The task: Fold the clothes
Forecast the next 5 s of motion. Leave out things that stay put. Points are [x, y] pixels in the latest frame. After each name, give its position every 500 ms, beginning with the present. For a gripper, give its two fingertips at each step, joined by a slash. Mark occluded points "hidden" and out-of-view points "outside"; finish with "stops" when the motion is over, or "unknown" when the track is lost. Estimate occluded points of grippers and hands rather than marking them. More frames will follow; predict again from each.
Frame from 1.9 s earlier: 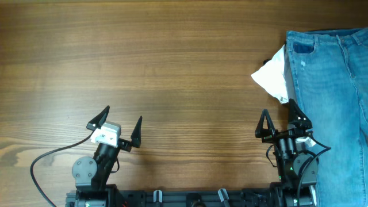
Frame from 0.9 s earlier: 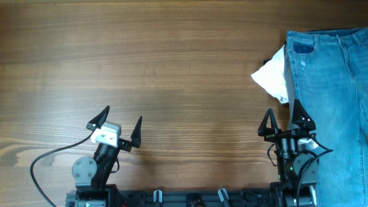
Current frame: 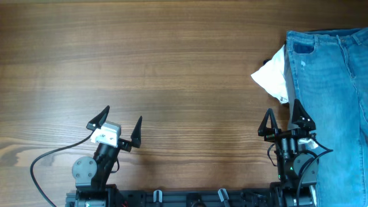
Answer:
blue jeans: [337, 113] [337, 113] [337, 113] [337, 113] [337, 113] [337, 113] [337, 113] [337, 113] [337, 113] [337, 113] [339, 101]
robot's left gripper: [110, 107]/[140, 116] [107, 106]/[138, 115] [108, 107]/[138, 115] [104, 103]/[136, 111] [84, 90]/[120, 95] [97, 74]/[129, 76] [103, 75]/[133, 76] [103, 75]/[133, 77] [103, 75]/[133, 77] [103, 75]/[133, 77] [96, 62]/[127, 65]
robot's right gripper: [296, 100]/[270, 109] [296, 100]/[270, 109] [296, 100]/[270, 109] [277, 99]/[302, 104] [269, 63]/[307, 59] [297, 48]/[318, 57] [290, 59]/[302, 65] [296, 63]/[296, 63] [287, 59]/[299, 65] [294, 65]/[294, 65] [318, 24]/[318, 25]

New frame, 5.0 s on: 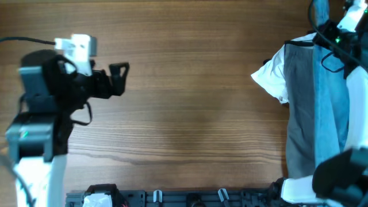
blue jeans: [339, 101] [200, 123] [181, 126] [166, 125] [114, 124] [114, 124] [116, 123] [119, 122] [123, 118] [137, 110] [137, 110]
robot's left gripper: [96, 62]/[127, 65] [19, 74]/[72, 71] [110, 75]/[113, 74] [81, 82]/[81, 82] [29, 84]/[32, 80] [13, 94]/[18, 88] [13, 107]/[30, 87] [15, 107]/[31, 87] [15, 107]/[30, 88] [3, 126]/[15, 104] [13, 173]/[15, 159]
robot's right gripper: [318, 24]/[318, 25] [111, 123]/[125, 102] [230, 44]/[253, 48] [225, 51]/[247, 56] [217, 64]/[234, 66] [210, 60]/[215, 60] [228, 49]/[228, 49] [235, 48]/[248, 51] [240, 34]/[240, 34] [249, 29]/[269, 37] [257, 59]/[278, 69]

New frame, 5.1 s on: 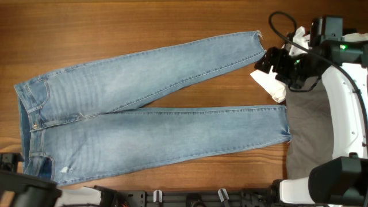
blue jeans: [137, 110] [137, 110] [135, 112] [141, 106] [146, 99] [144, 97] [137, 100] [139, 97] [140, 94] [141, 96] [141, 99]
robot's left gripper: [18, 180]/[21, 162] [34, 178]/[35, 174] [28, 176]/[28, 176] [28, 175]/[28, 174] outside outside/[0, 153] [7, 155]/[7, 154] [18, 160]/[18, 159] [9, 152]/[9, 151] [32, 166]/[32, 165] [25, 176]/[25, 175]
robot's right gripper: [256, 66]/[276, 76] [257, 70]/[279, 82] [267, 117]/[281, 128] [268, 129]/[269, 130] [301, 58]/[302, 58] [265, 34]/[265, 35] [258, 42]/[258, 42] [254, 34]/[255, 34] [262, 33]/[262, 34] [259, 35]/[259, 35] [279, 39]/[280, 39]

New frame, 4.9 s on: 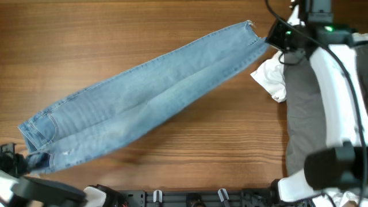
blue jeans: [141, 99] [140, 101] [138, 103] [132, 104] [130, 105] [128, 106] stops
robot's left gripper: [28, 171]/[28, 170] [33, 167]/[33, 166] [32, 187]/[32, 187] [33, 184]/[33, 184] [32, 178]/[31, 174] [15, 180]/[13, 166] outside [46, 173]/[49, 145] [49, 173]/[52, 146] stops
robot's right gripper: [272, 38]/[272, 38] [272, 48]/[272, 48] [265, 49]/[265, 49] [246, 43]/[246, 43] [234, 37]/[251, 45] [232, 52]/[251, 59] [231, 52]/[251, 60] [234, 52]/[240, 56] [229, 30]/[232, 33] [236, 35]/[243, 41] [228, 18]/[228, 19]

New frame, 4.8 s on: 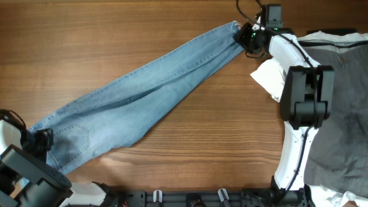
blue jeans: [128, 105] [124, 106] [123, 106] [127, 104] [130, 102] [131, 102] [131, 101] [133, 100] [133, 100] [183, 82] [192, 80]
robot's left gripper: [49, 174]/[52, 146] [50, 173]/[53, 146] [50, 173]/[53, 146] [52, 168]/[57, 140] [53, 156]/[60, 127] [52, 155]/[59, 126] [52, 155]/[59, 126] [52, 154]/[59, 126] [60, 147]/[66, 119] [46, 139]/[55, 110] [50, 137]/[58, 107]
robot's right gripper: [234, 37]/[240, 42] [225, 28]/[230, 36] [203, 57]/[204, 57] [226, 43]/[229, 46] [241, 35]/[248, 38] [240, 39]/[247, 42] [238, 35]/[239, 35] [248, 26]/[262, 32] [238, 38]/[248, 41] [289, 14]/[290, 14] [202, 26]/[203, 26]

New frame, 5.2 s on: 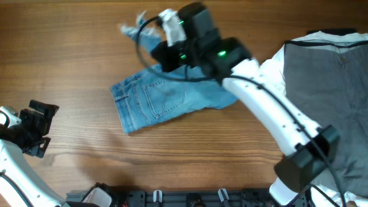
blue jeans: [175, 86] [182, 87] [182, 87] [183, 87] [180, 87] [195, 76] [218, 59] [185, 70] [203, 67] [214, 67] [216, 71]
robot's left gripper: [50, 137]/[58, 107] [50, 137]/[58, 108] [89, 106]/[109, 89] [122, 110]/[141, 99] [103, 115]/[126, 102] [103, 115]/[126, 102] [99, 107]/[123, 92] [102, 104]/[126, 89] [152, 83]/[156, 82] [160, 82]/[163, 81] [159, 83]/[165, 80]
robot's right gripper: [152, 54]/[153, 54] [135, 89]/[148, 81] [216, 57]/[218, 57] [234, 82]/[235, 82] [227, 62]/[245, 62] [221, 75]/[221, 75] [253, 34]/[254, 34] [193, 58]/[194, 58] [254, 57]/[255, 57] [210, 51]/[212, 51] [269, 50]/[288, 58]

